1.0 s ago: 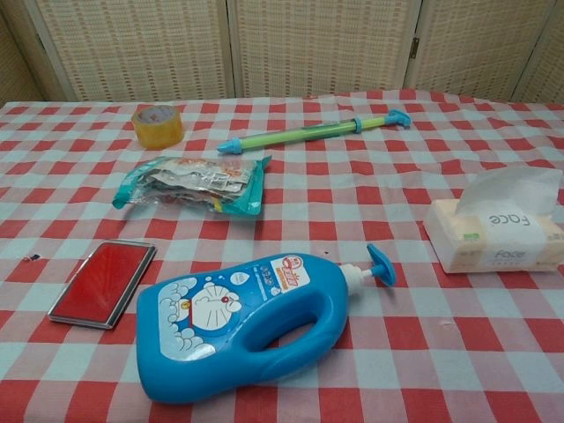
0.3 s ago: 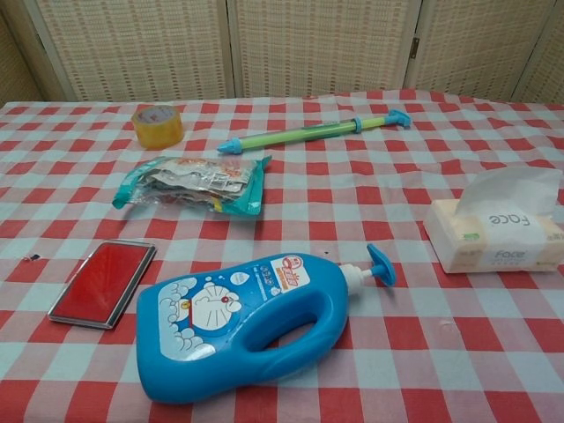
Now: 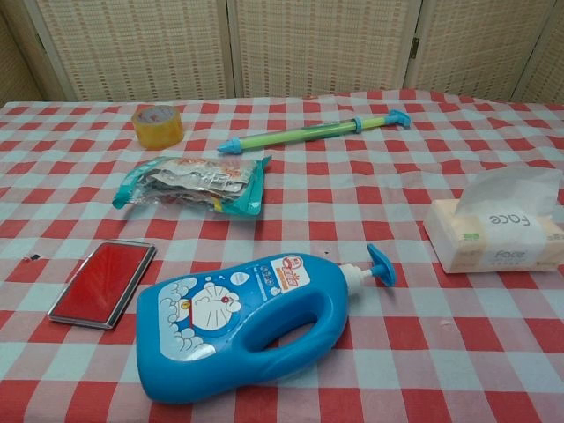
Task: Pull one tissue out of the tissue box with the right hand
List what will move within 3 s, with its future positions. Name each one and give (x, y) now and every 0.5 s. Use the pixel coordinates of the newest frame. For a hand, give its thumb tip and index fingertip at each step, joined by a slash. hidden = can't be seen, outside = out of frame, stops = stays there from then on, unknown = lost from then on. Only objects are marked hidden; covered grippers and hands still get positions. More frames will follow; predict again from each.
white tissue: (511, 192) (511, 192) (511, 192) (512, 186) (509, 163) hidden hidden
black right hand: outside (561, 159)/(544, 140) (540, 193)/(516, 168) (533, 179)/(522, 161) (542, 138)/(539, 123) outside outside

